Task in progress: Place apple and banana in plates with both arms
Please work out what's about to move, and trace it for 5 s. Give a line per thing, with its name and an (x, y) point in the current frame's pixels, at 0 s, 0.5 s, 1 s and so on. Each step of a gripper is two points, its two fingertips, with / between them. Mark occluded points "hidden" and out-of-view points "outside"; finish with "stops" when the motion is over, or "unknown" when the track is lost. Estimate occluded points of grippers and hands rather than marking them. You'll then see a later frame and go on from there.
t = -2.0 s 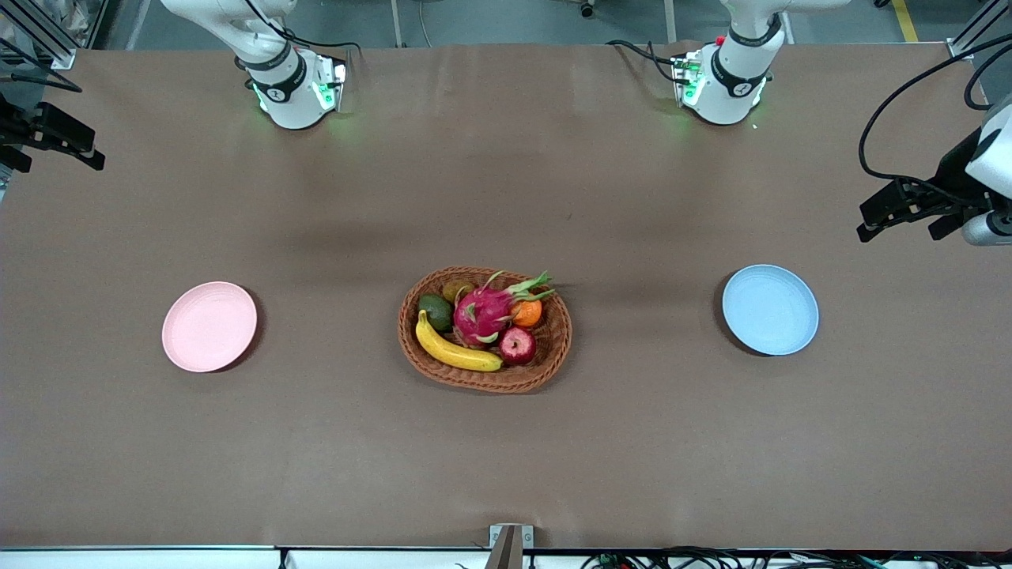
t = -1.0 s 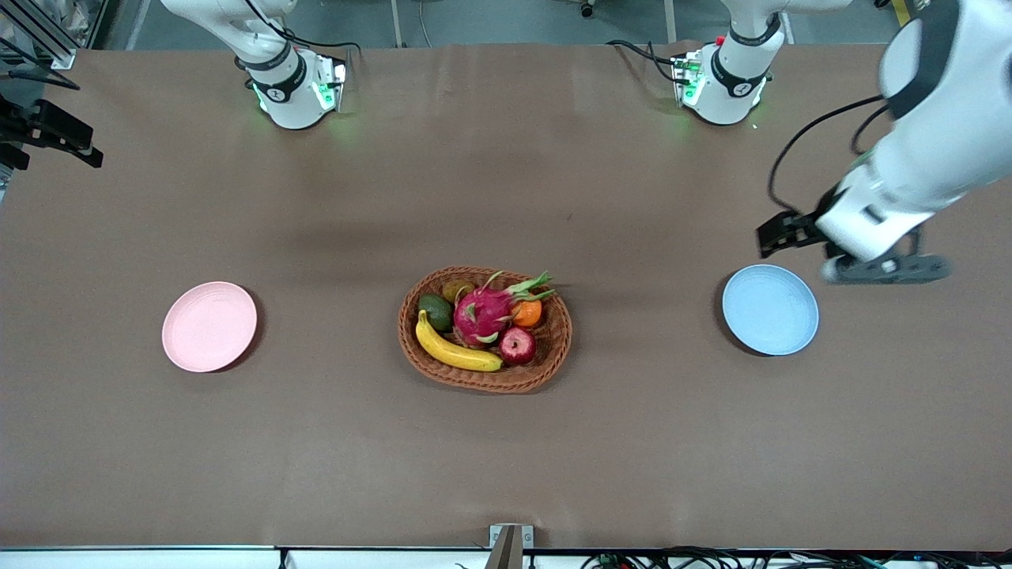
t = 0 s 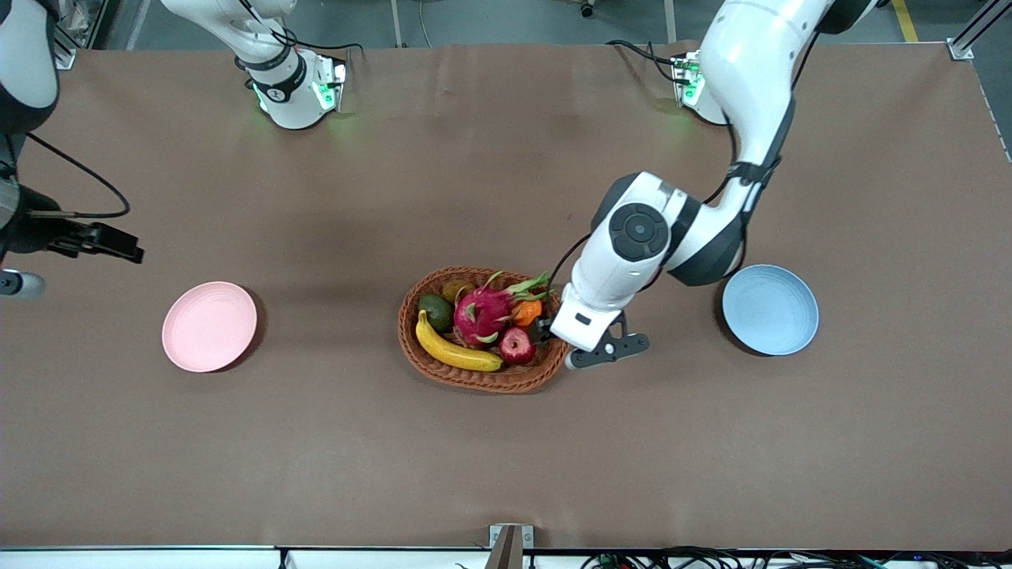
yellow banana: (454, 351) (454, 351) (454, 351) (454, 351) (453, 351) (453, 352) (450, 354) (441, 355) (391, 353) (277, 347) (203, 332)
red apple: (517, 346) (517, 346) (517, 346) (517, 346) (517, 347) (529, 350) (599, 341) (717, 321) (775, 311) (770, 311) (762, 312)
robot's left gripper: (541, 343)/(586, 332) (506, 353)/(547, 341) (500, 350)/(540, 339) (496, 353)/(536, 342) (499, 354)/(531, 345) (502, 356)/(535, 346) (591, 356)/(628, 342) (726, 326)/(762, 315) (760, 318)/(793, 310) (752, 319)/(783, 312) (750, 320)/(789, 311)
robot's right gripper: (79, 252)/(138, 257) (212, 283)/(257, 301) (342, 306)/(381, 330) (384, 313)/(420, 333) (408, 309)/(437, 325) (418, 313)/(434, 322) (423, 316)/(429, 319) (416, 319)/(422, 322) (366, 307)/(373, 311) (222, 320)/(229, 322) (153, 307)/(159, 308)

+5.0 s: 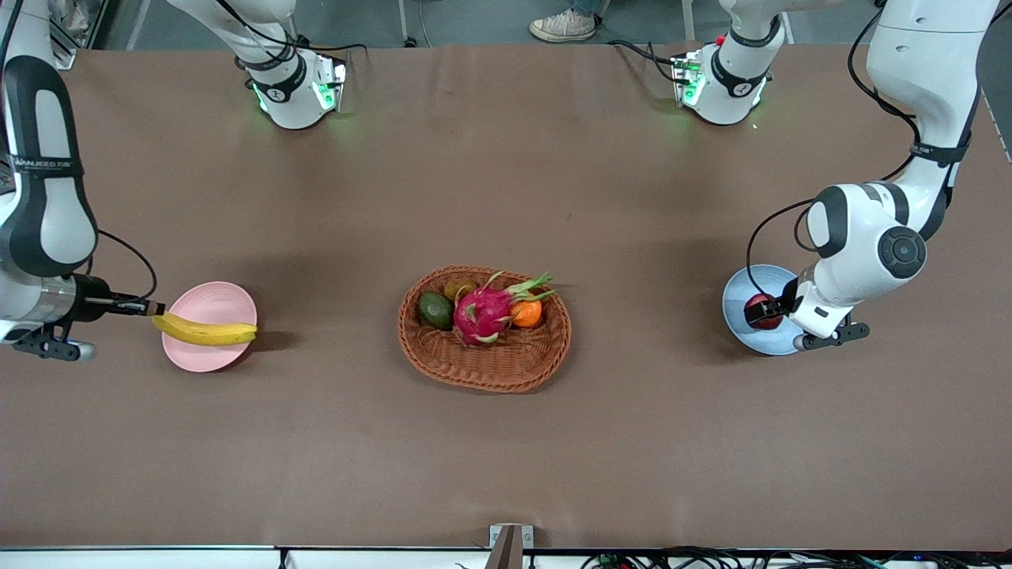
yellow banana: (204, 332) (189, 324) (201, 327) (211, 323) (217, 313) stops
robot's left gripper: (750, 320)/(788, 311) (763, 319)/(803, 310) (797, 295)/(843, 285) (856, 249)/(913, 242) (882, 236)/(945, 230) (889, 235)/(955, 231) (888, 234)/(953, 230) (887, 234)/(953, 230) (884, 230)/(949, 226) (880, 221)/(947, 219) (878, 219)/(944, 218)
robot's right gripper: (154, 307)/(160, 308) (143, 298)/(149, 299) (159, 301)/(163, 302) (162, 304)/(173, 307) (131, 310)/(163, 315) (103, 303)/(148, 305) (90, 284)/(147, 287) (88, 282)/(146, 284) (74, 257)/(134, 259) (68, 208)/(129, 210) (51, 180)/(114, 183)

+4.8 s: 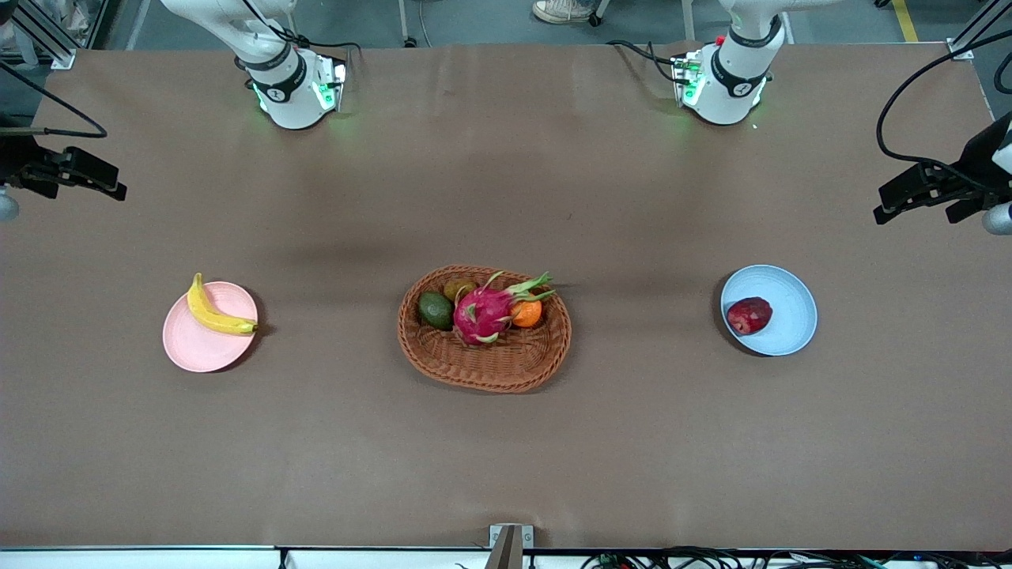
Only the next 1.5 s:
robot's right gripper: (60, 193)/(122, 195) (40, 165)/(104, 168) stops

